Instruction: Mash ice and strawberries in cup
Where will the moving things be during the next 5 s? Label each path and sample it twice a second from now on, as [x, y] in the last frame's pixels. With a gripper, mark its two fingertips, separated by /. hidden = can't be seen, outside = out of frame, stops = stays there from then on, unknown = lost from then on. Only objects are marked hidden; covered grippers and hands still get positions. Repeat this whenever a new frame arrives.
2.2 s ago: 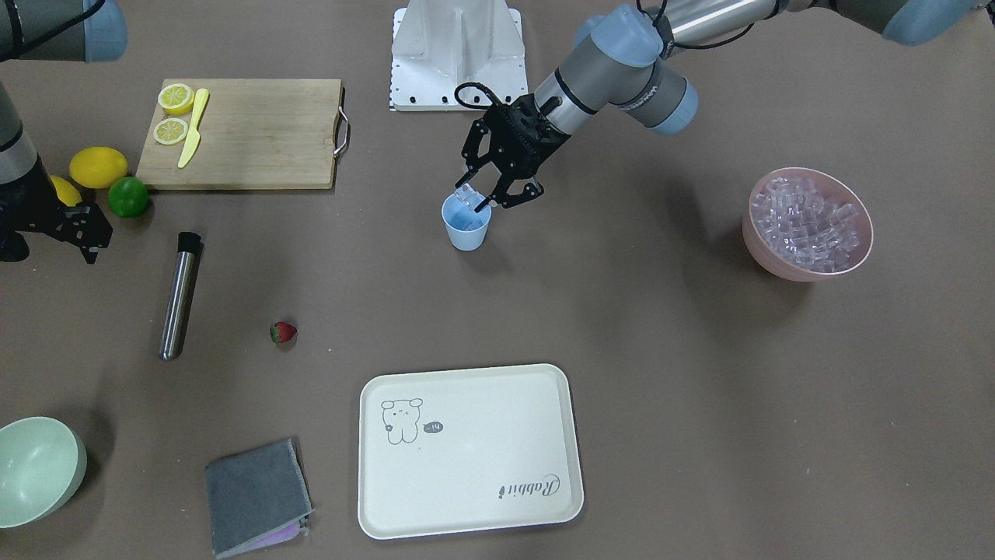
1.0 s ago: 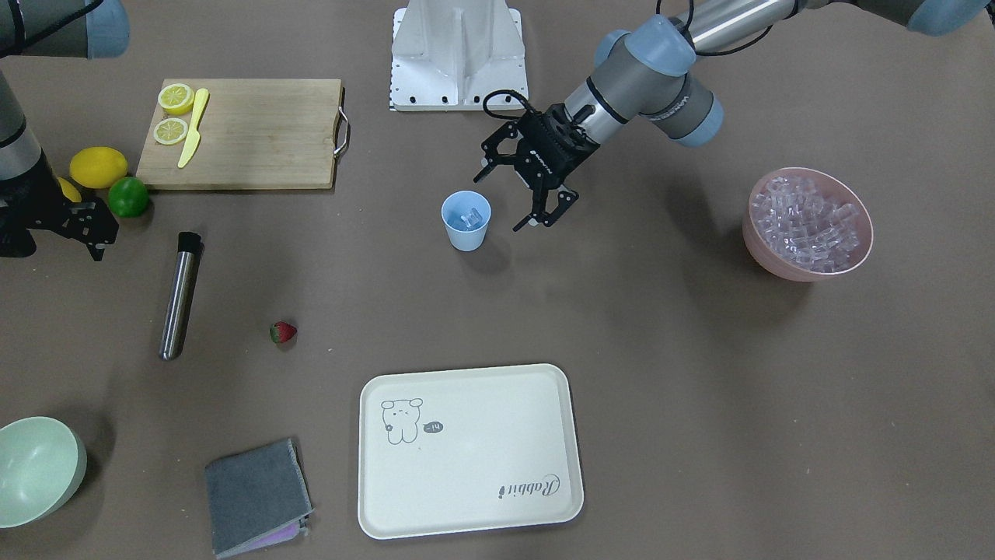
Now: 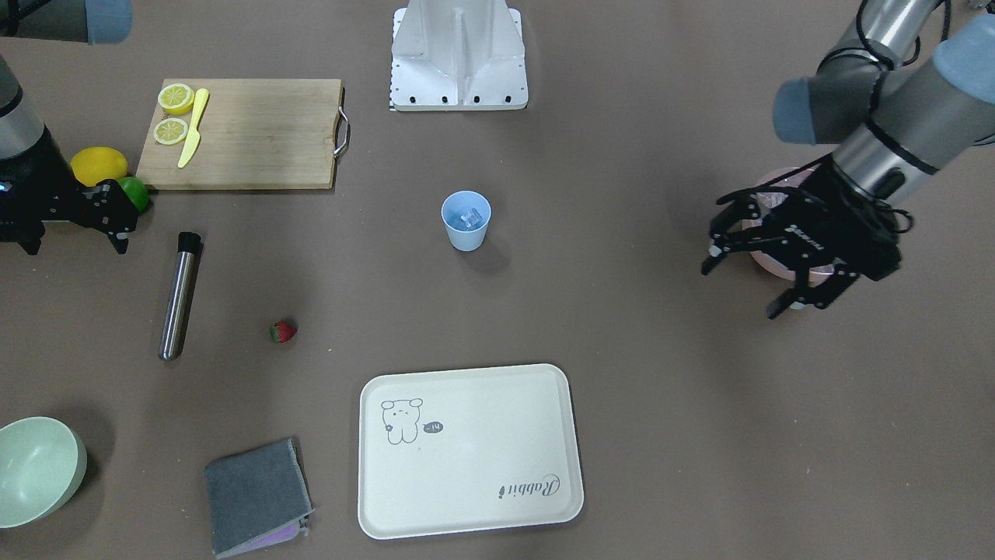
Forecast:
robot's left gripper: [765, 313]/[706, 273] [965, 332]/[887, 305] outside outside outside outside outside outside stops
robot's right gripper: [121, 248]/[40, 249] [125, 249]/[43, 250] [140, 253]/[61, 254] [198, 256]/[122, 259] [255, 257]/[185, 260] [271, 319]/[207, 318] [273, 331]/[212, 327] [301, 321]/[241, 320] [309, 317]/[249, 319] [311, 318]/[252, 324] [310, 324]/[251, 333]

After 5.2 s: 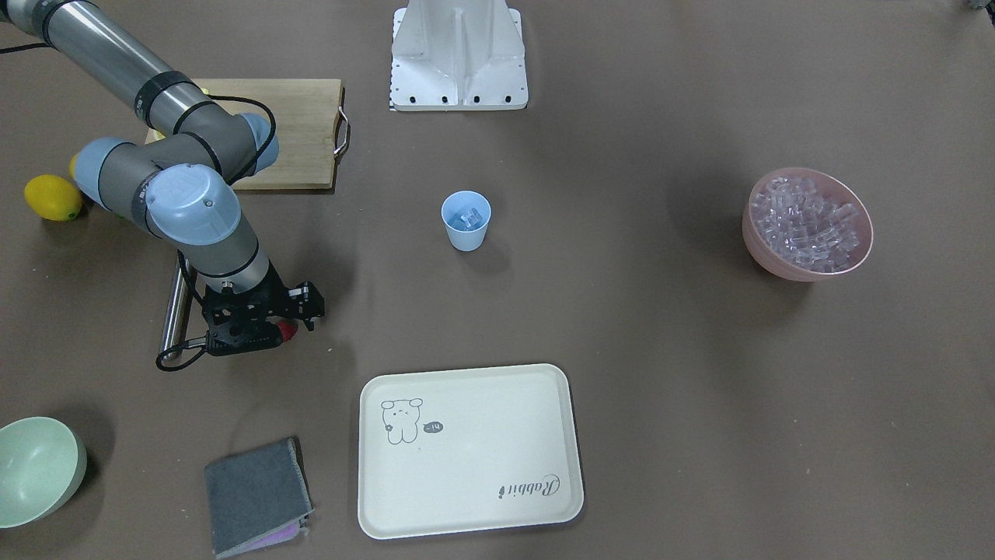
red strawberry: [283, 331] [284, 330] [285, 330] [286, 331] [311, 317] [368, 283] [426, 249] [452, 226] [458, 224] stops
robot's right gripper: [310, 326]/[252, 335] [307, 327]/[260, 335] [302, 329]/[268, 335] [297, 330]/[276, 334] [316, 321]/[295, 326] [389, 283]/[368, 291] [437, 245]/[417, 255] [463, 222]/[444, 232] [473, 206]/[455, 216] [478, 198]/[449, 215] [478, 186]/[427, 217]

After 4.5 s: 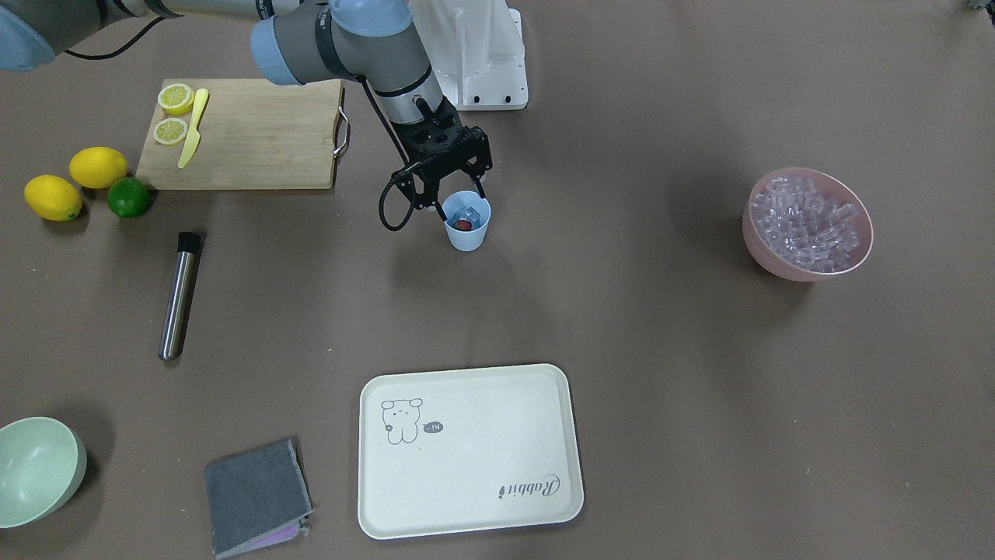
robot's right gripper: [479, 197]/[448, 215] [475, 189]/[424, 219] [383, 237]/[322, 263] [253, 289]/[185, 303] [181, 318]/[114, 320] [185, 319]/[121, 321] [192, 319]/[130, 320] [188, 324]/[128, 327] [192, 323]/[142, 325] [192, 323]/[156, 324] [191, 328]/[172, 329]

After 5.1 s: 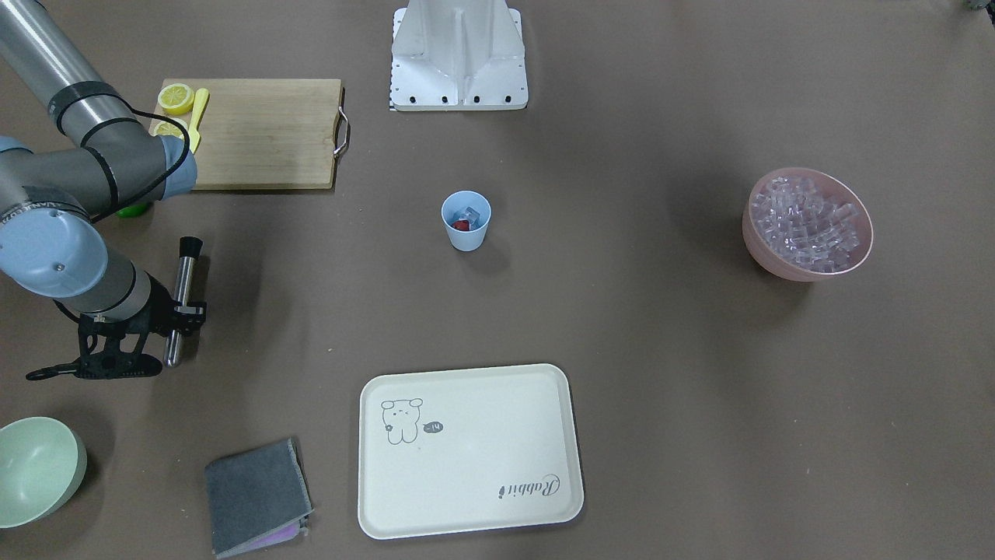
steel muddler with black tip: [182, 300] [207, 302] [232, 304] [267, 296] [336, 260] [405, 224] [458, 195] [454, 189] [450, 183] stops
robot's right gripper: [190, 329]/[171, 330] [180, 340]/[159, 342] [207, 328]/[183, 333] [280, 319]/[252, 327] [383, 278]/[357, 288] [451, 211]/[427, 225] [461, 180]/[439, 191] [454, 169]/[433, 177] [449, 170]/[428, 176] [456, 164]/[436, 170] [460, 168]/[441, 174]

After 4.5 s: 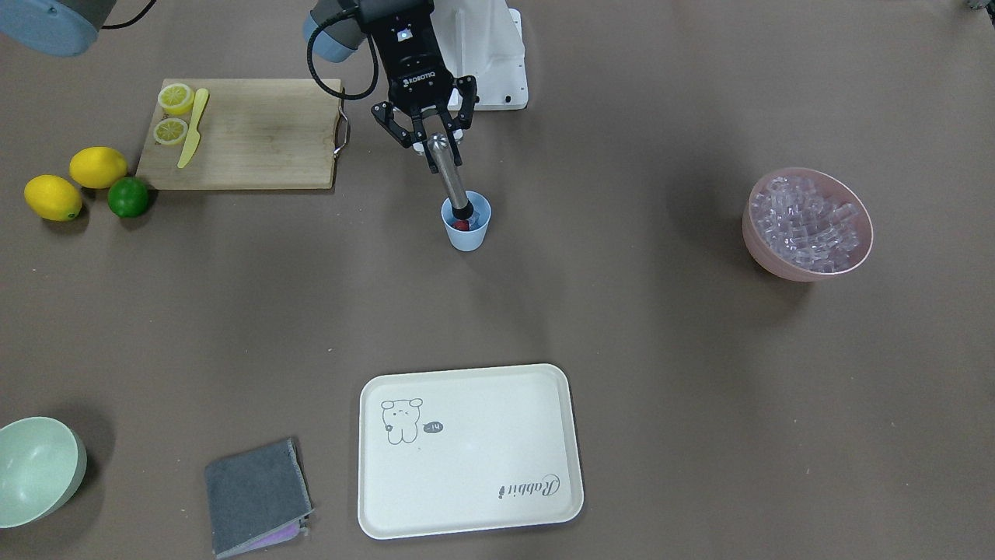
steel muddler with black tip: [451, 177] [455, 180] [459, 182] [460, 184] [461, 177] [463, 161] [464, 167] stops
robot's right gripper: [456, 164]/[436, 171] [461, 168]/[441, 174] [465, 171]/[446, 176] [465, 177]/[447, 183] [468, 164]/[449, 170] [471, 147]/[451, 154] [472, 157]/[453, 163] [474, 162]/[456, 168] [474, 170]/[455, 176] [473, 172]/[455, 178] [476, 153]/[457, 160]

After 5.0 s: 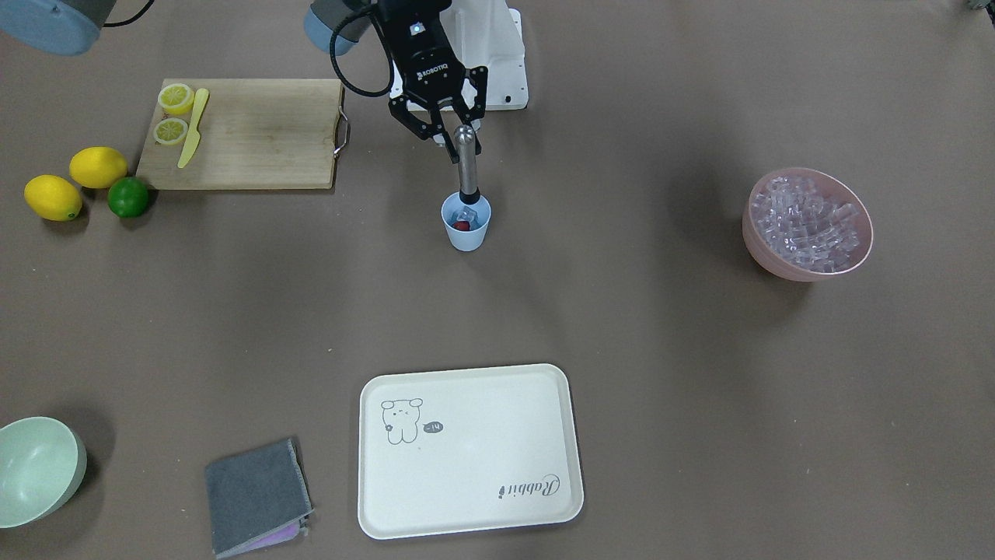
steel muddler with black tip: [466, 165] [401, 230] [335, 295] [279, 308] [226, 309] [172, 309] stops
robot's right gripper: [477, 154]/[458, 161] [451, 188]/[432, 198] [349, 293]/[327, 303] [204, 371]/[184, 378] [144, 376]/[126, 380] [160, 342]/[144, 345] [179, 330]/[163, 332] [178, 329]/[161, 332] [176, 330]/[159, 333] [164, 335]/[125, 340] [131, 339]/[71, 346]

